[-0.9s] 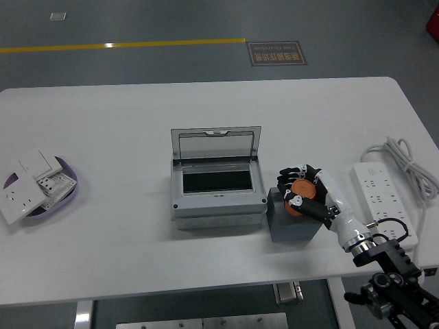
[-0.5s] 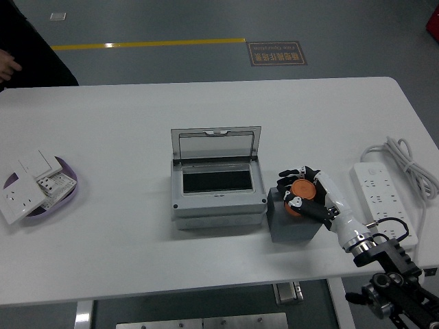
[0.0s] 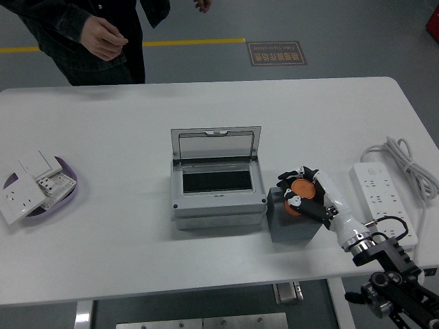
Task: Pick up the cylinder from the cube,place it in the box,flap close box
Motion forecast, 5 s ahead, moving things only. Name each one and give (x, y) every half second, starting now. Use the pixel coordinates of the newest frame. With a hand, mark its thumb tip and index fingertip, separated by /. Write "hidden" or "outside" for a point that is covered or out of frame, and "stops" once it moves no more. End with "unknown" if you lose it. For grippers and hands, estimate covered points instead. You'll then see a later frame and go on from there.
orange cylinder: (300, 197) (302, 185) (284, 162) (243, 160) (231, 168) (231, 168) (222, 177) (214, 193) hidden hidden hidden
transparent hinged box lid: (216, 144) (216, 144) (216, 144) (216, 144) (216, 144) (216, 144) (216, 143) (216, 143) (216, 145) (215, 147) (217, 167)
white and black robot hand: (286, 194)/(279, 178) (289, 180)/(281, 164) (270, 159)/(262, 141) (219, 158)/(207, 144) (205, 173)/(192, 163) (205, 175)/(192, 167) (200, 171)/(185, 161) (204, 167)/(185, 152) (221, 139)/(204, 122) (236, 137)/(220, 122) (246, 154)/(229, 139)
human hand on the left: (128, 41)/(121, 51) (168, 93)/(152, 116) (194, 126)/(171, 156) (191, 127)/(171, 156) (190, 127)/(171, 156) (190, 127)/(171, 156) (190, 126)/(171, 156) (189, 126)/(171, 156) (190, 128)/(171, 156) (190, 130)/(171, 157) (190, 138)/(169, 168)
human hand on the right: (196, 6)/(204, 12) (221, 81)/(240, 102) (238, 126)/(261, 155) (240, 126)/(262, 153) (241, 126)/(262, 154) (241, 126)/(262, 154) (241, 125)/(262, 152) (241, 125)/(262, 152) (241, 126)/(261, 158) (242, 128)/(261, 160) (243, 133)/(261, 162)

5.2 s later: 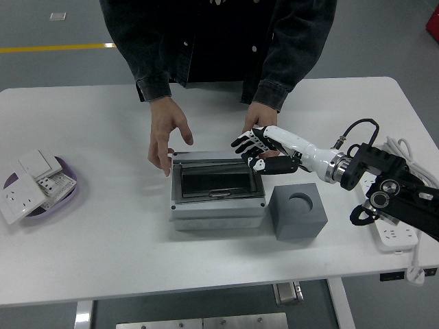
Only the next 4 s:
white and black robot hand: (250, 161)/(232, 145) (261, 145)/(244, 124) (339, 106)/(335, 75) (412, 93)/(418, 60) outside (408, 97)/(417, 67) (347, 97)/(348, 69) (331, 107)/(329, 81) (344, 103)/(344, 75)
human hand on the left: (191, 144)/(167, 175) (89, 43)/(64, 66) (1, 75)/(7, 82) outside outside outside outside outside outside
human hand on the right: (244, 136)/(262, 163) (171, 84)/(178, 95) outside outside outside outside outside outside outside

